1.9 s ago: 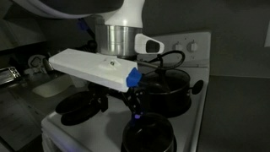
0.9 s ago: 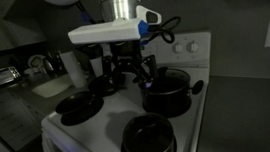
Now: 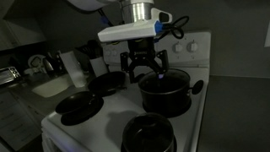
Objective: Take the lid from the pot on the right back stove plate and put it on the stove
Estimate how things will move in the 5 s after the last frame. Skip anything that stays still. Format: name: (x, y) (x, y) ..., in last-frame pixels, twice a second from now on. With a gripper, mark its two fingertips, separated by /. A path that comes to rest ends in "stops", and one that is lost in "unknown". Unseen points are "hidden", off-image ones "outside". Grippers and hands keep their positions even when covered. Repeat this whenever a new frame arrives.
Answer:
glass pot lid: (164, 81) (164, 81) (164, 81) (164, 81) (164, 81) (164, 81) (164, 81) (164, 81) (164, 81) (164, 79) (153, 76)
gripper: (159, 85)/(134, 84) (151, 82)/(136, 78) (159, 77)/(148, 72) (162, 80)/(153, 72) (165, 74)/(156, 67) (166, 79)/(157, 71) (169, 78)/(159, 70) (167, 77)/(159, 72) (165, 77)/(160, 74) (164, 76)/(159, 74) (154, 71)/(149, 69)

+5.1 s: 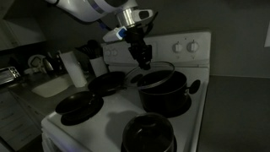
glass pot lid: (149, 75) (129, 79) (108, 92) (94, 102) (84, 113) (80, 122) (74, 122) (68, 121) (61, 121) (46, 127) (47, 127)
large black frying pan: (107, 83) (107, 83) (107, 83) (109, 83) (112, 82) stops
gripper: (149, 69)/(144, 68) (129, 72)/(125, 70) (110, 85)/(106, 83) (94, 96)/(90, 93) (85, 105)/(82, 102) (78, 118)/(74, 114) (76, 117)/(72, 114) (73, 115)/(70, 111) (60, 113)/(58, 109) (46, 118)/(46, 113) (47, 117)/(46, 112)

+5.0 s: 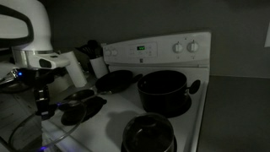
glass pot lid: (47, 127) (40, 119) (24, 124) (13, 137) (29, 147) (69, 144) (85, 137) (101, 129) (101, 127) (100, 125) (101, 124)
gripper: (47, 117)/(46, 112) (41, 108)/(41, 103) (10, 113)/(13, 107) outside outside/(14, 146) (62, 147)/(62, 140) (86, 135)/(84, 129) (101, 124)/(98, 120) (102, 119)/(98, 115) (98, 119)/(95, 115) (88, 118)/(83, 111)

